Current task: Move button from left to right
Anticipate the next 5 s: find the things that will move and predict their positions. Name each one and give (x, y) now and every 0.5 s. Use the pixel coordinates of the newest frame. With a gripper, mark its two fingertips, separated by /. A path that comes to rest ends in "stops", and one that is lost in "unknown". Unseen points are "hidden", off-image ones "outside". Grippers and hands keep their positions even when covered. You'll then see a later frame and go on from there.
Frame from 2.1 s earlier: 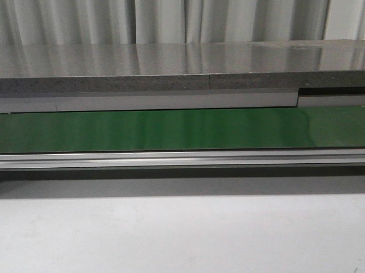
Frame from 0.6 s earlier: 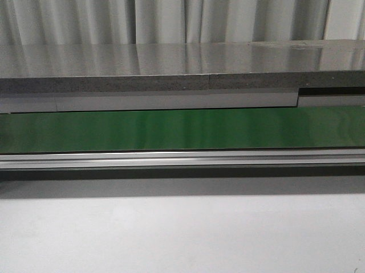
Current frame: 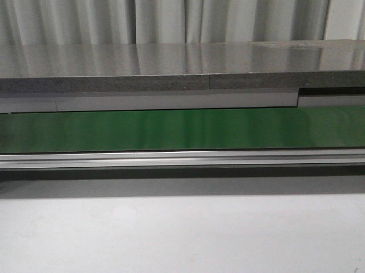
black push button with yellow cap: hidden (5, 118) (15, 124) (33, 125) (58, 125) (83, 125) (108, 124) (133, 124) (158, 123) (183, 123) (207, 122)

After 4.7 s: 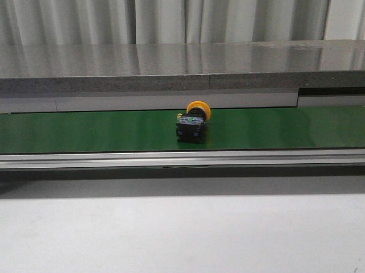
black push button with yellow cap: (193, 122) (216, 122) (241, 121) (267, 121) (292, 121) (297, 118) hidden hidden hidden hidden hidden
robot's right gripper: outside outside (314, 50)/(358, 59) (257, 99)/(294, 104) (261, 130)/(292, 132) (269, 132)/(292, 133) (344, 65)/outside outside outside outside outside

